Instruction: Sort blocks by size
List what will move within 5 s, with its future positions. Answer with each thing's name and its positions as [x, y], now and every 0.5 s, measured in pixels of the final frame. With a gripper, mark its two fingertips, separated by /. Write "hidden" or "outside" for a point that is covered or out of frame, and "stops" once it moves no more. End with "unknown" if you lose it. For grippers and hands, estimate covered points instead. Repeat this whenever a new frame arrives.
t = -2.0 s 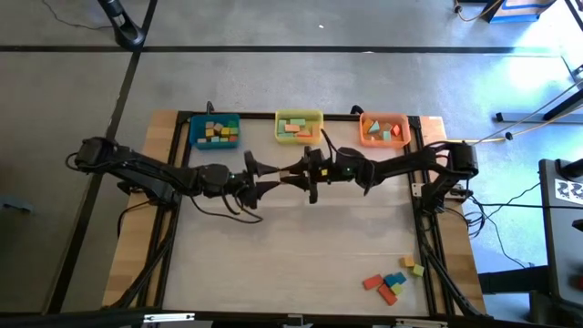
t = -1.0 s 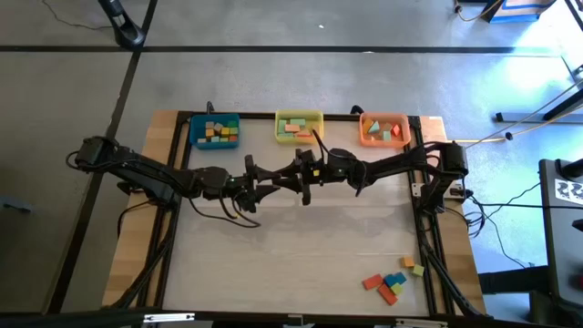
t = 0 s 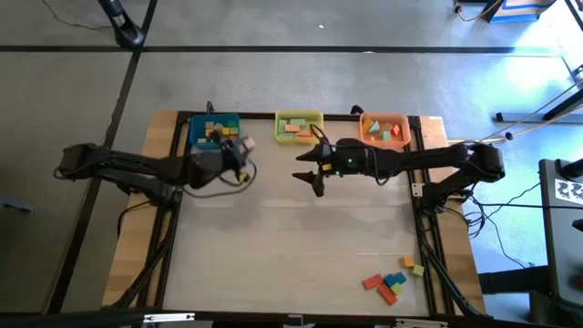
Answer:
natural wood cube: [249, 144] hidden hidden hidden hidden hidden [214, 132] stops
robot's left gripper: [249, 139]/[253, 146] [224, 125]/[230, 130] [219, 128]/[225, 132] [217, 127]/[224, 131] [229, 125]/[239, 133] [250, 140]/[257, 152] [257, 147]/[264, 160] [260, 155]/[265, 169] stops
robot's right gripper: [293, 175]/[296, 160] [293, 177]/[297, 162] [294, 177]/[298, 162] [294, 177]/[298, 162] [307, 188]/[310, 171] [353, 232]/[356, 215] [393, 257]/[393, 239] [409, 270]/[407, 252] [407, 269]/[406, 252] [405, 266]/[404, 256] [389, 252]/[389, 243]

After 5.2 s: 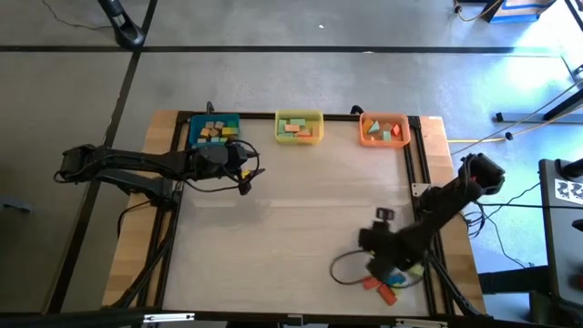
orange cube: hidden hidden hidden [291, 181] [289, 181] [287, 182] [283, 178] [263, 150] [234, 121] hidden hidden
robot's left gripper: [260, 156]/[265, 169] [263, 160]/[267, 175] [272, 165]/[274, 181] [285, 173]/[284, 187] [291, 176]/[290, 188] [291, 179]/[290, 185] [290, 177]/[290, 184] [266, 144]/[269, 151] [228, 121]/[234, 125] [217, 131]/[222, 134] [214, 131]/[224, 136]
robot's right gripper: [369, 238]/[370, 230] [317, 207]/[317, 200] [292, 188]/[292, 181] [290, 184]/[290, 177] [285, 187]/[284, 180] [285, 186]/[284, 179] [286, 185]/[286, 172] [308, 173]/[313, 160] stops

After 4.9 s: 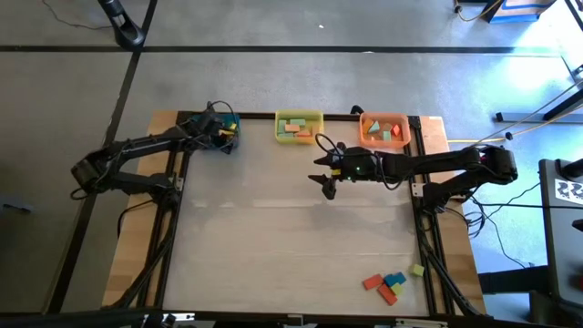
robot's left gripper: [215, 132]/[224, 137] [229, 130]/[238, 138] [246, 147]/[253, 158] [249, 155]/[255, 166] [250, 153]/[257, 164] [252, 152]/[258, 163] [252, 152]/[258, 163] [252, 152]/[259, 162] [253, 151]/[259, 162] [255, 150]/[261, 162] [259, 152]/[264, 165]
robot's right gripper: [309, 176]/[314, 162] [329, 204]/[332, 188] [373, 240]/[379, 226] [398, 274]/[402, 259] [400, 277]/[403, 262] [386, 258]/[393, 245] [375, 254]/[385, 243] [370, 254]/[383, 246] [368, 250]/[380, 242] [370, 244]/[375, 239] [339, 208]/[343, 203]

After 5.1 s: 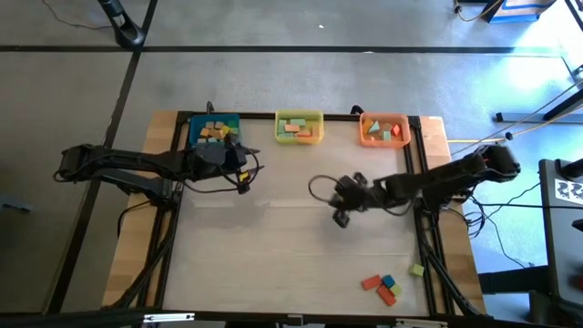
blue cube: hidden [299, 174] [294, 175] [289, 176] [279, 168] [264, 154] [256, 146] hidden hidden hidden hidden
robot's left gripper: [260, 153]/[264, 166] [265, 155]/[268, 170] [271, 162]/[272, 177] [287, 169]/[287, 182] [294, 174]/[294, 182] [283, 164]/[284, 171] [243, 123]/[247, 129] [228, 122]/[233, 126] [226, 119]/[235, 125] [239, 122]/[246, 131] [244, 128]/[251, 138]
robot's right gripper: [330, 203]/[334, 197] [293, 179]/[294, 173] [283, 171]/[283, 165] [283, 175]/[282, 169] [282, 178]/[282, 172] [290, 174]/[289, 161] [302, 168]/[306, 154] [302, 166]/[307, 153] [301, 167]/[305, 154] [310, 194]/[310, 178] [344, 231]/[347, 215]

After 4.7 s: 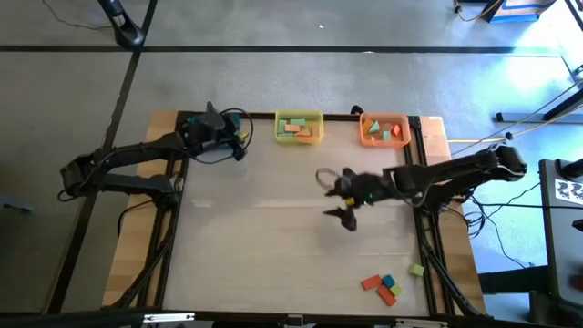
blue cube: [388, 281] [388, 281] hidden hidden hidden hidden hidden hidden hidden [302, 182] [292, 176]
robot's left gripper: [241, 124]/[249, 134] [248, 133]/[254, 143] [256, 153]/[262, 162] [259, 154]/[265, 164] [259, 155]/[265, 164] [259, 155]/[265, 164] [259, 155]/[265, 164] [261, 153]/[266, 163] [265, 153]/[269, 164] [265, 152]/[269, 165] [267, 157]/[269, 171]
robot's right gripper: [324, 212]/[325, 195] [351, 246]/[354, 230] [382, 281]/[391, 268] [385, 285]/[394, 272] [385, 280]/[392, 270] [390, 273]/[394, 266] [392, 265]/[395, 258] [373, 248]/[376, 241] [340, 219]/[341, 212] [303, 193]/[303, 185] [289, 178]/[289, 172]

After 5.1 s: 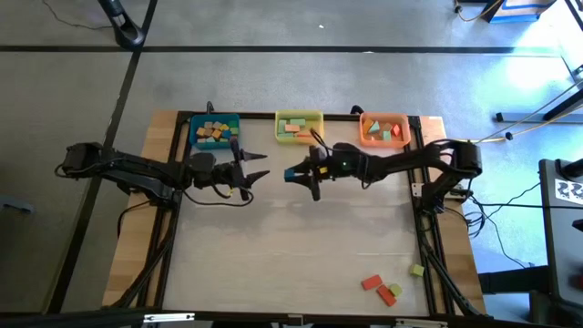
blue cube: [290, 174] [286, 174] [285, 173] [284, 174] [274, 169] [259, 158] [251, 152] hidden hidden hidden hidden
robot's left gripper: [267, 158]/[269, 171] [272, 164]/[273, 176] [283, 170]/[283, 182] [286, 170]/[286, 182] [287, 173]/[286, 180] [276, 168]/[277, 176] [234, 130]/[239, 136] [209, 117]/[215, 120] [208, 120]/[214, 123] [208, 122]/[219, 127] [246, 140]/[253, 151]
robot's right gripper: [287, 178]/[287, 172] [284, 178]/[283, 172] [283, 179]/[282, 172] [281, 178]/[280, 171] [279, 178]/[278, 172] [291, 169]/[294, 153] [302, 170]/[306, 155] [302, 169]/[307, 154] [303, 171]/[308, 156] [304, 172]/[309, 157] [310, 185]/[314, 169]

